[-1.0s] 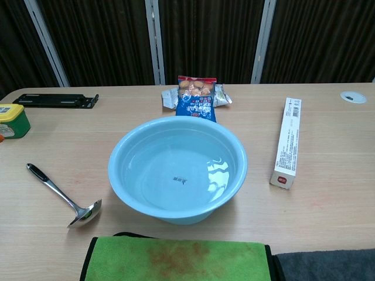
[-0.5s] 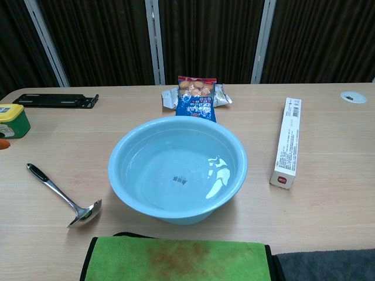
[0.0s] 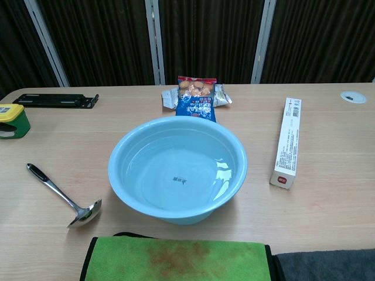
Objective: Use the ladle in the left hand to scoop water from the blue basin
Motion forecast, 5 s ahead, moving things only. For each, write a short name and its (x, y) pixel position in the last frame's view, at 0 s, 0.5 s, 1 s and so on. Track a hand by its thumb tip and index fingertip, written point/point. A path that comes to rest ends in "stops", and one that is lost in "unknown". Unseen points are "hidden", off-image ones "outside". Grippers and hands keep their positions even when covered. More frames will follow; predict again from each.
steel ladle with black handle: (67, 199) (67, 199) (67, 199) (67, 199) (67, 199) (73, 197) (76, 196) (76, 200) (74, 212) (101, 231) (135, 188)
left robot hand: outside (9, 183)/(15, 174) (26, 188)/(40, 174) (39, 197)/(53, 181) (47, 196)/(56, 183) (56, 187)/(59, 183) (54, 186)/(55, 181) (43, 187)/(42, 181) (42, 190)/(23, 186) (69, 201)/(48, 192) (99, 161)/(80, 152)

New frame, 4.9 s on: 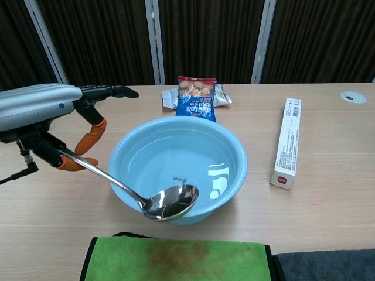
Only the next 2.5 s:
steel ladle with black handle: (135, 191) (138, 175) (154, 176) (162, 177) (151, 164) (148, 134)
left robot hand: (98, 162)/(77, 153) (106, 155)/(90, 146) (125, 159)/(111, 150) (136, 161)/(123, 152) (126, 147)/(115, 139) (121, 115)/(108, 108)

